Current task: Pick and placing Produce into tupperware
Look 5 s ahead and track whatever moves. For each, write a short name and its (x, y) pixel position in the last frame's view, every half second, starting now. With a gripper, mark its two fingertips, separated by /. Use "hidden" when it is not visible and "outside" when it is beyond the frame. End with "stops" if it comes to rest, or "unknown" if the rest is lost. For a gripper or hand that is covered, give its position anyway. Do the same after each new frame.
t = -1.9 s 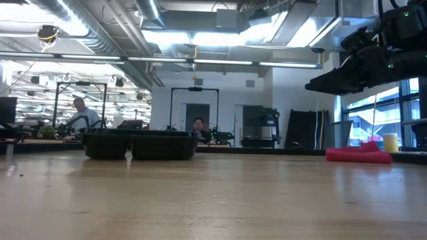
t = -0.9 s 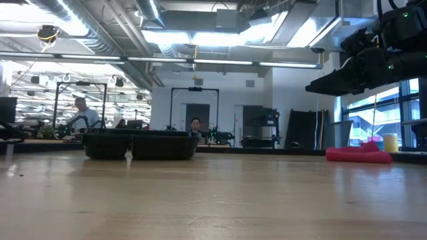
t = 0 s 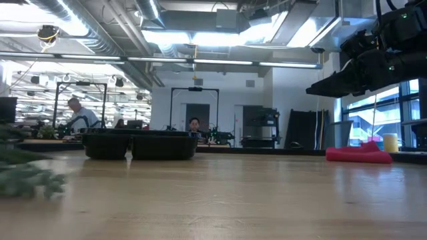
succulent plant in black pot: (5, 157) (48, 139) (65, 132) (63, 132) (63, 132) (63, 132) (63, 132) (46, 127) (21, 123) stops
robot's left gripper: outside outside outside (101, 54)/(103, 41) (92, 59)/(92, 45) (95, 75)/(91, 67) (91, 80)/(88, 73) (73, 101)/(68, 96) (29, 92)/(15, 77) (50, 58)/(38, 43) (91, 7)/outside
robot's right gripper: (311, 86)/(305, 91) (311, 86)/(305, 91) (313, 65)/(303, 75) (285, 48)/(269, 63) (184, 29)/(168, 51) (88, 46)/(109, 61) outside/(41, 54) outside/(38, 95) (26, 140)/(66, 136) (100, 129)/(121, 120) (213, 51)/(220, 55)

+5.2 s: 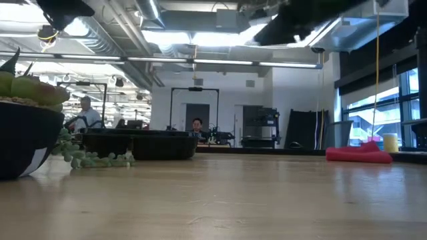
robot's left gripper: (93, 13)/outside (107, 30)/(101, 18) (110, 51)/(106, 42) (114, 59)/(107, 50) (118, 64)/(112, 56) stops
robot's right gripper: (251, 38)/(256, 44) (306, 44)/(310, 48) (330, 47)/(334, 53) (330, 53)/(335, 60) (326, 72)/(331, 78) stops

